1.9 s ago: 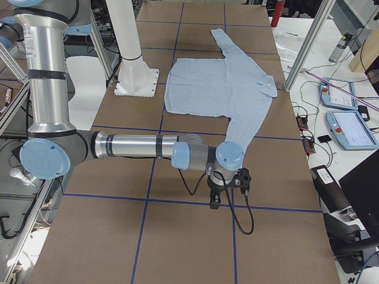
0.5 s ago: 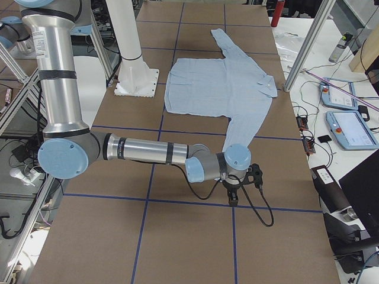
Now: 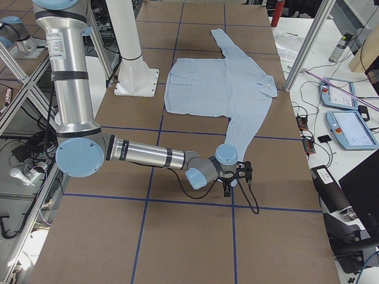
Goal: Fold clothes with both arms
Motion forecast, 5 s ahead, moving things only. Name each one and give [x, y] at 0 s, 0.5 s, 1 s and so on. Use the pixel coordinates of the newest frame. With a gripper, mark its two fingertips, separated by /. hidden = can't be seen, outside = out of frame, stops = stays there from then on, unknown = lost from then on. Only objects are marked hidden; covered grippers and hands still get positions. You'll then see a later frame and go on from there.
robot's right gripper: [227, 176]/[227, 193] [222, 172]/[223, 188] [221, 172]/[222, 187] [220, 174]/[221, 184] [220, 175]/[220, 184] [220, 175]/[221, 181] [221, 177]/[221, 177] [227, 168]/[227, 168] [244, 133]/[244, 133] [253, 84]/[253, 84] [249, 64]/[250, 64]

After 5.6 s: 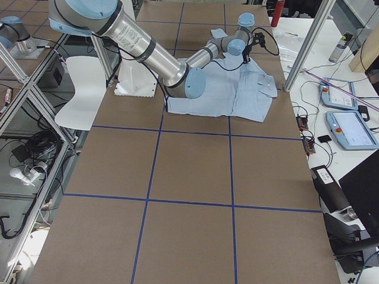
robot's left gripper: outside outside outside outside/[224, 3] [216, 11]/[218, 15] [213, 21]/[216, 24] [211, 26]/[214, 29] [210, 28]/[212, 31] stops
robot's right gripper: [245, 63]/[245, 63] [238, 57]/[239, 61] [234, 49]/[238, 59] [234, 48]/[237, 58] [233, 56]/[236, 66] [230, 72]/[235, 82] [228, 78]/[233, 89] [228, 80]/[233, 91] stops

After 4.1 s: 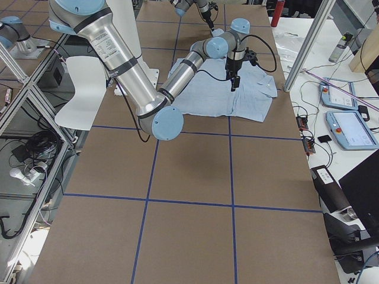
robot's left gripper: [211, 28]/[213, 31] [211, 29]/[213, 32] [211, 29]/[213, 31] [211, 30]/[213, 31] [211, 30]/[213, 32] [212, 31]/[212, 31] [213, 30]/[213, 31] [223, 29]/[223, 29] [237, 31]/[237, 31] [244, 42]/[244, 42] [242, 58]/[242, 58]
robot's right gripper: [228, 80]/[232, 91] [227, 81]/[232, 92] [227, 82]/[232, 93] [226, 83]/[231, 94] [226, 83]/[231, 94] [227, 83]/[231, 94] [226, 84]/[231, 95] [225, 93]/[230, 105] [226, 110]/[232, 123] [224, 121]/[230, 136] [223, 124]/[228, 138]

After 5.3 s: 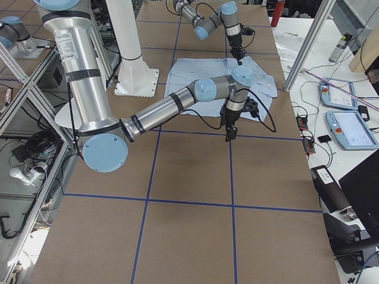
robot's left gripper: [240, 65]/[240, 65] [233, 84]/[233, 84] [227, 84]/[231, 87] [222, 73]/[226, 77] [211, 51]/[212, 56] [203, 40]/[204, 44] [202, 37]/[202, 41] stops
robot's right gripper: [222, 126]/[227, 140] [222, 126]/[227, 141] [223, 121]/[228, 136] [223, 107]/[224, 122] [211, 100]/[212, 113] [190, 97]/[189, 108] [175, 104]/[174, 116] [171, 105]/[169, 116] [170, 106]/[169, 116] [173, 108]/[172, 116] [173, 108]/[172, 116]

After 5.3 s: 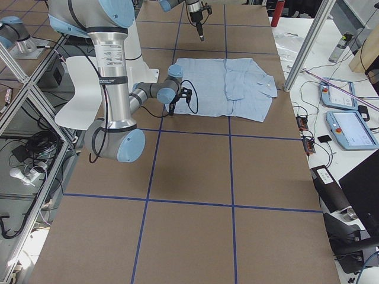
robot's right gripper: [173, 107]/[171, 115] [172, 108]/[171, 115] [172, 109]/[171, 115] [172, 111]/[172, 113] [172, 111]/[172, 112] [173, 109]/[172, 114] [172, 110]/[171, 115] [172, 110]/[171, 115] [172, 111]/[171, 114] [172, 111]/[172, 111] [174, 105]/[174, 105]

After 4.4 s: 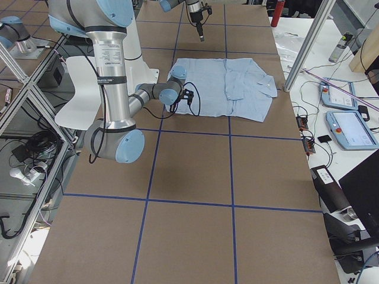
robot's left gripper: [202, 37]/[202, 42] [201, 38]/[202, 42] [186, 47]/[188, 51] [179, 52]/[181, 57] [179, 54]/[180, 59] [179, 56]/[180, 61] [179, 59]/[180, 63] stops
robot's right gripper: [172, 112]/[172, 112] [173, 106]/[173, 106] [176, 102]/[176, 102] stops

